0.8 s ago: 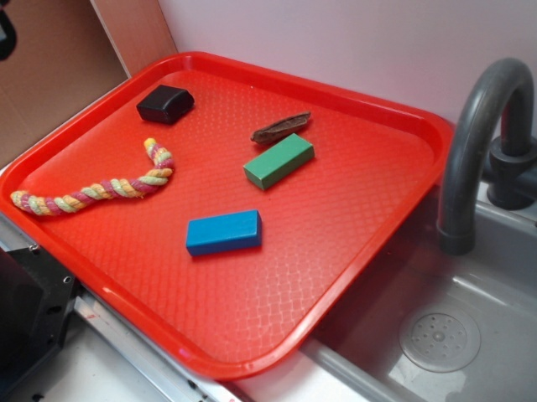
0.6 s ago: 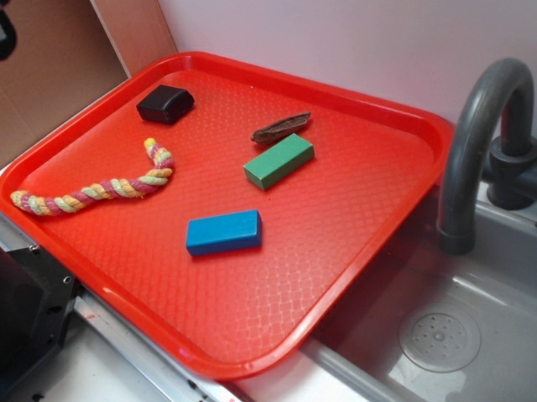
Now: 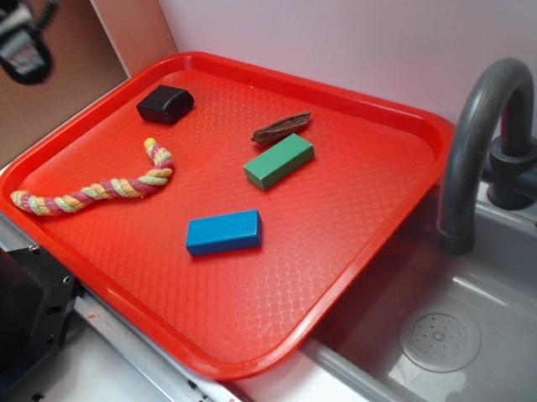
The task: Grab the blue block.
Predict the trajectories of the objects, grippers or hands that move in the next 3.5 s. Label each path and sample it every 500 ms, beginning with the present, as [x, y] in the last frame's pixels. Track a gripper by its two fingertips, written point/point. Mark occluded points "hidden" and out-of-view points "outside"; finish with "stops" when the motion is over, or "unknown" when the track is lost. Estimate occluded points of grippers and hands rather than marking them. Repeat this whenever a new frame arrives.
blue block: [224, 233] [224, 233] [224, 233] [224, 233] [224, 234] [225, 236] [215, 200] [178, 66]
robot's right gripper: [23, 29]/[45, 60] [131, 66]/[135, 108] [187, 139]/[187, 190] [212, 182]/[216, 234] [223, 211]/[222, 264] [219, 228]/[217, 267] [205, 169]/[211, 204] [143, 39]/[165, 58]

